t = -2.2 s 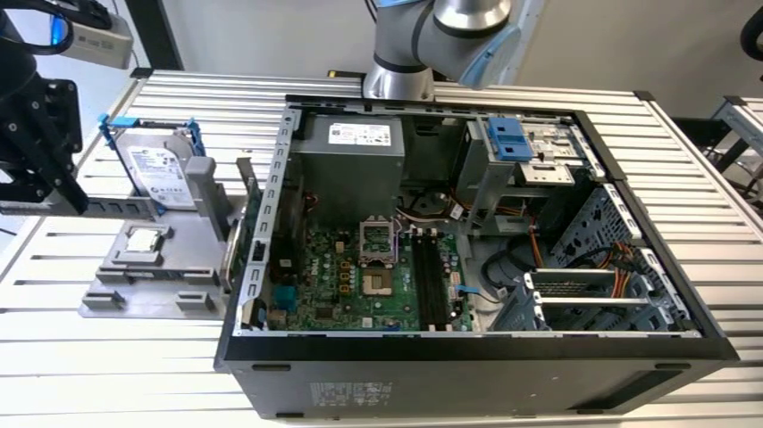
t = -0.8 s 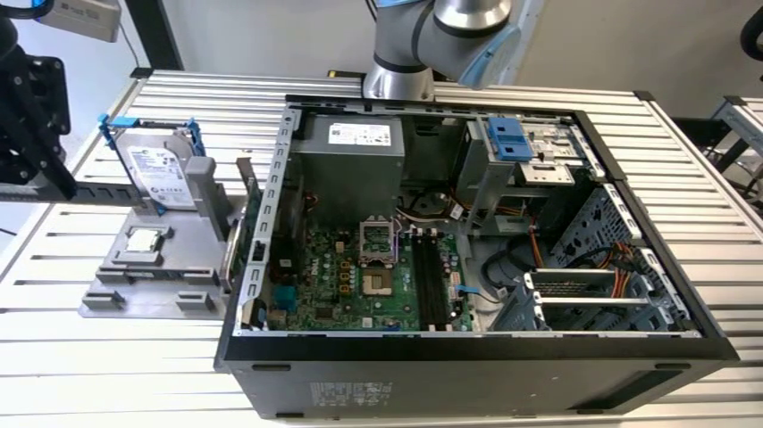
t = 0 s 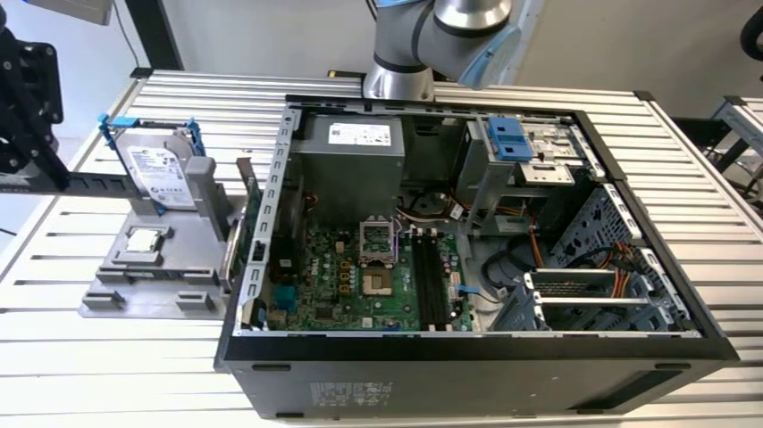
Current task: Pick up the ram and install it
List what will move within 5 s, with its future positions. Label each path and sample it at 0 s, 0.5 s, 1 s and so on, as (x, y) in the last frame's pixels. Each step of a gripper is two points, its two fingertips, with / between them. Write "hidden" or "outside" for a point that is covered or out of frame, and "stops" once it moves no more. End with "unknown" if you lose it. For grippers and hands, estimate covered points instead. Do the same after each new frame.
dark blue RAM stick: (55, 183) (52, 179) (50, 176) (47, 172) (48, 170) (61, 171) (73, 171) (85, 171) (99, 171) (112, 171) (125, 171)
gripper: (57, 185)/(57, 185) (53, 179)/(53, 179) (48, 173)/(48, 173) (46, 171)/(46, 171) (47, 171)/(47, 171) (61, 171)/(61, 171) (80, 172)/(80, 172) (82, 172)/(82, 172) (92, 172)/(92, 172) (109, 173)/(109, 173) (128, 173)/(128, 173)

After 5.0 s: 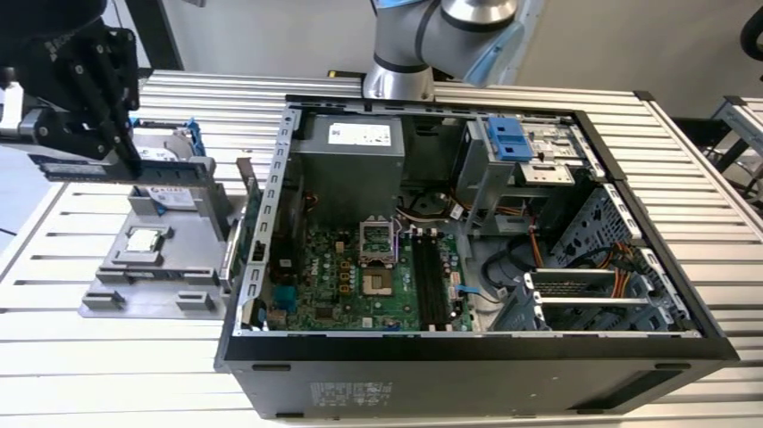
dark blue RAM stick: (125, 171) (146, 172) (166, 172) (187, 172) (206, 173) (224, 173) (243, 174) (261, 174) (279, 174) (296, 174) (312, 174)
gripper: (128, 173)/(128, 173) (149, 173)/(149, 173) (173, 174)/(173, 174) (193, 174)/(193, 174) (212, 174)/(212, 174) (231, 175)/(231, 175) (250, 175)/(250, 175) (269, 175)/(269, 175) (287, 175)/(287, 175) (303, 176)/(303, 176) (318, 176)/(318, 176)

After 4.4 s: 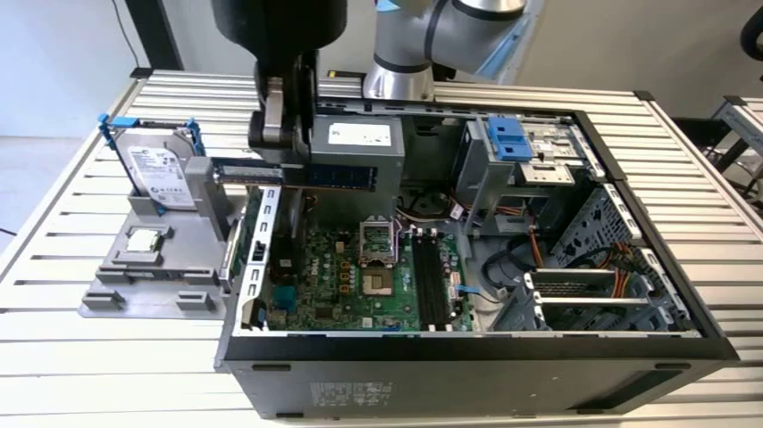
dark blue RAM stick: (293, 174) (309, 174) (324, 175) (340, 175) (352, 175) (363, 175) (372, 175) (380, 176) (389, 176) (404, 177) (421, 179)
gripper: (300, 176)/(300, 176) (315, 176)/(315, 176) (330, 176)/(330, 176) (344, 177)/(344, 177) (359, 177)/(359, 177) (370, 177)/(370, 177) (374, 177)/(374, 177) (375, 177)/(375, 177) (387, 178)/(387, 178) (406, 179)/(406, 179) (423, 180)/(423, 180)

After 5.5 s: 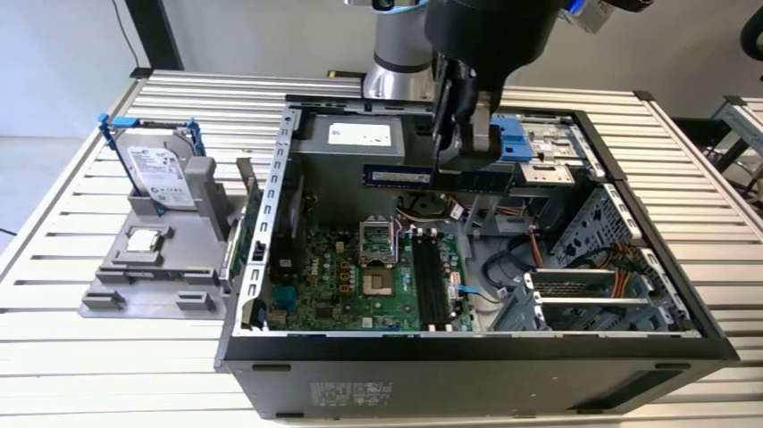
dark blue RAM stick: (438, 180) (453, 181) (467, 182) (478, 183) (481, 183) (481, 181) (479, 178) (478, 173) stops
gripper: (441, 181)/(441, 181) (456, 182)/(456, 182) (468, 182)/(468, 182) (478, 183)/(478, 183) (482, 183)/(482, 183) (482, 183)/(482, 183) (480, 179)/(480, 179) (478, 173)/(478, 173) stops

